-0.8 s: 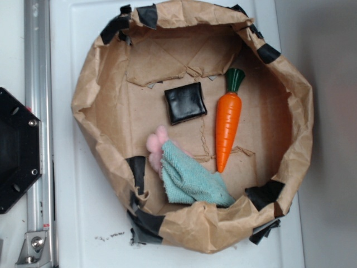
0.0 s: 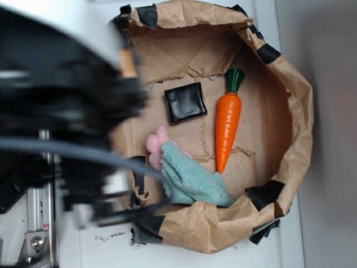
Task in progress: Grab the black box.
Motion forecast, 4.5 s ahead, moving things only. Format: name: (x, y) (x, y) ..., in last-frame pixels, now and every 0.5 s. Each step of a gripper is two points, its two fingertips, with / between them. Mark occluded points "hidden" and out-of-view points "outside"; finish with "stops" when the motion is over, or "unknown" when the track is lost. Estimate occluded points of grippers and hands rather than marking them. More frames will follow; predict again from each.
black box: (185, 103) hidden hidden hidden (186, 104) (185, 104) (191, 116) hidden hidden hidden
orange toy carrot: (229, 118) (229, 118) (229, 118) (229, 118) (229, 118) (227, 118) (230, 119) (234, 119) stops
teal cloth: (191, 180) (191, 180) (191, 181) (189, 185) (184, 191) (182, 193) (182, 193) (167, 199) (162, 200) (161, 200)
pink plush bunny: (172, 160) (171, 161) (171, 161) (170, 162) (170, 165) (171, 165) (171, 165) (160, 169) (157, 171) (157, 172)
robot gripper: (114, 181)/(126, 70) (164, 155)/(161, 72) (193, 140)/(182, 73) (193, 142)/(183, 80) (189, 125)/(179, 66) (188, 115)/(179, 62) (199, 130)/(193, 77) (190, 171)/(190, 112) (188, 177)/(190, 117) (189, 155)/(182, 90)

